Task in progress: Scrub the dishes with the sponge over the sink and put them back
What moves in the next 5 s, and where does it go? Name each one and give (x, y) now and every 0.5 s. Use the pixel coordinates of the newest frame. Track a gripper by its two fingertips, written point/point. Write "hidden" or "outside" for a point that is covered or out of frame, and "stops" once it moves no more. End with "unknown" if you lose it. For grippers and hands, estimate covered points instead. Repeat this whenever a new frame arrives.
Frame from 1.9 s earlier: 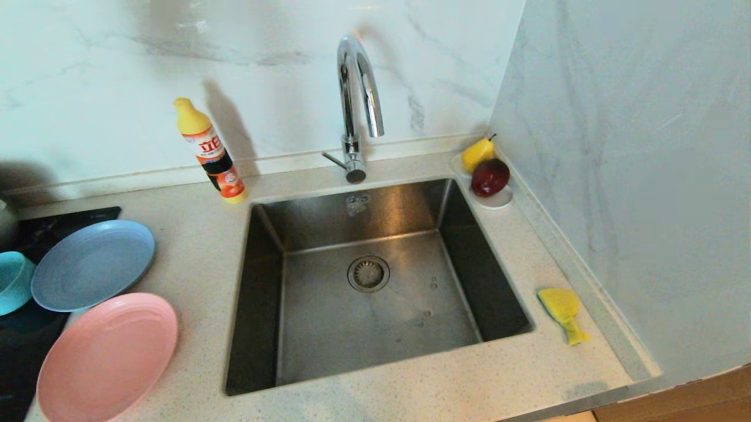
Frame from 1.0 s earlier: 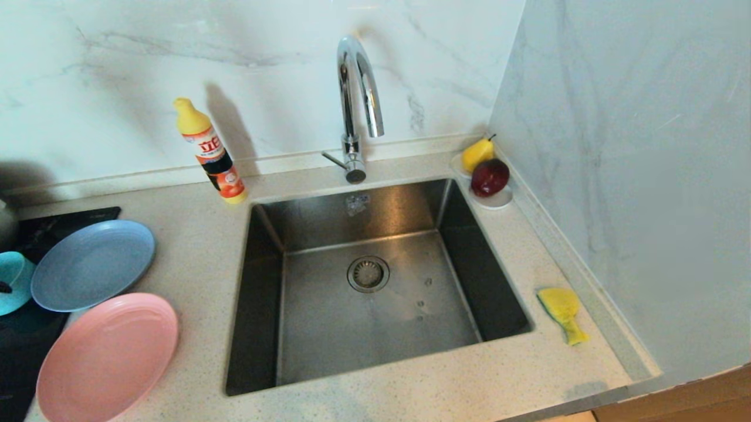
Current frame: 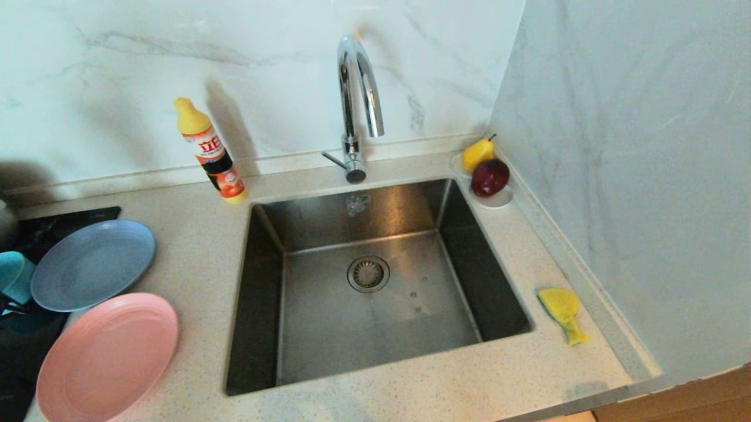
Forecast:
blue plate: (93, 266) (93, 266) (93, 266) (93, 266) (93, 266) (93, 266) (85, 264) (78, 261) (81, 260) (75, 246) (73, 237)
robot's left gripper: outside/(22, 313) outside/(28, 312) outside/(32, 293) outside/(35, 289) outside/(47, 287) (6, 338)/(55, 285) (17, 326)/(48, 293) (33, 308)/(33, 307) (30, 302)/(31, 301) (5, 269)/(6, 269) (12, 273)/(13, 273)

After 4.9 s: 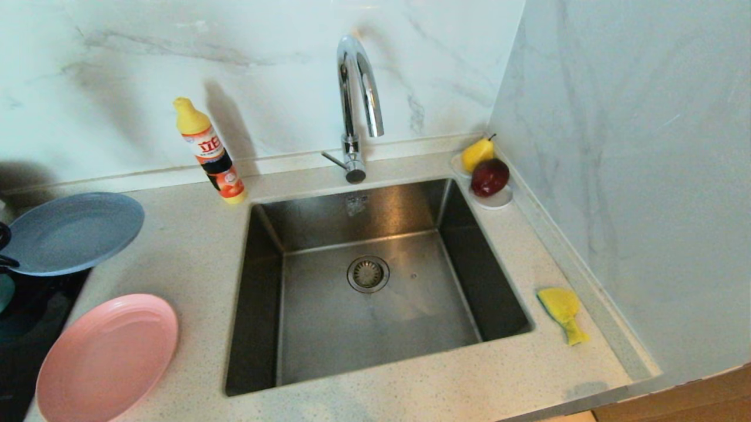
blue plate: (70, 234) (88, 256) (102, 305) (100, 318) (102, 327) (102, 335) (99, 344) (101, 350) stops
robot's left gripper: (10, 270)/(10, 269) (21, 291)/(22, 291) (28, 344)/(29, 344) (24, 360)/(25, 359) (36, 371)/(36, 370) (41, 387)/(42, 386) (28, 396)/(29, 396) (37, 407)/(38, 406) (26, 409)/(56, 375) outside/(26, 328) outside

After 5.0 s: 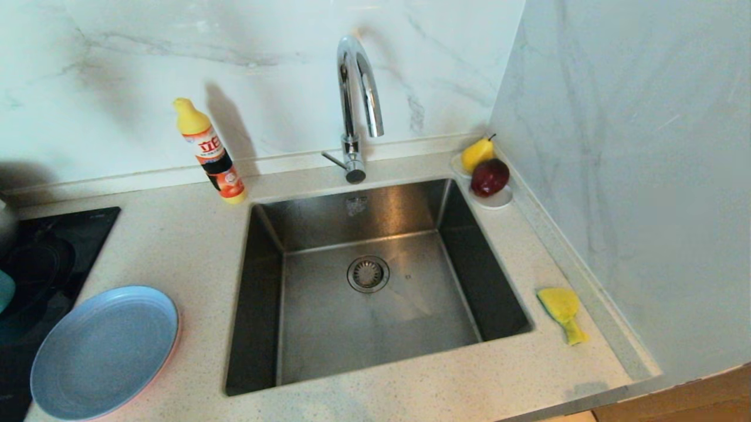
teal bowl: (0, 293) (0, 293) (0, 293) (0, 293) (0, 293) (0, 293) hidden hidden hidden hidden (32, 328)
robot's left gripper: outside outside outside outside outside/(6, 287) outside/(17, 287) outside outside outside (46, 279)/(46, 279) (67, 321)/(68, 321)

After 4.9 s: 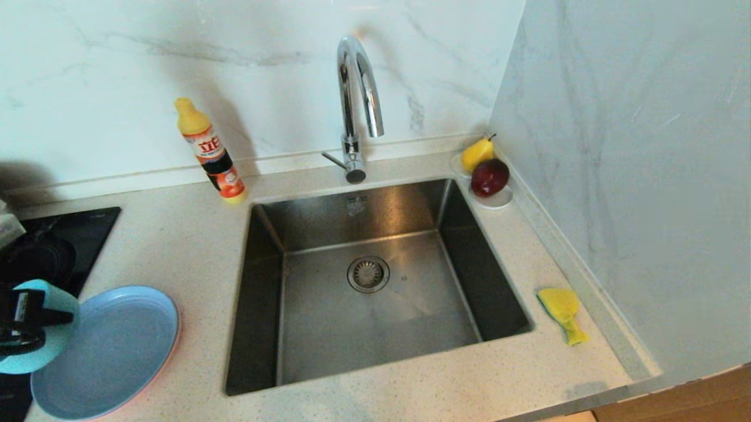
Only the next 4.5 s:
teal bowl: (30, 327) (44, 337) (58, 342) (71, 340) (78, 341) stops
robot's left gripper: (66, 319)/(67, 319) (87, 335)/(88, 335) (100, 339)/(101, 339) (111, 333)/(112, 333) (95, 331)/(131, 329) (68, 263)/(104, 255) (85, 176)/(86, 175) (63, 155)/(64, 155) (2, 409)/(3, 410) outside

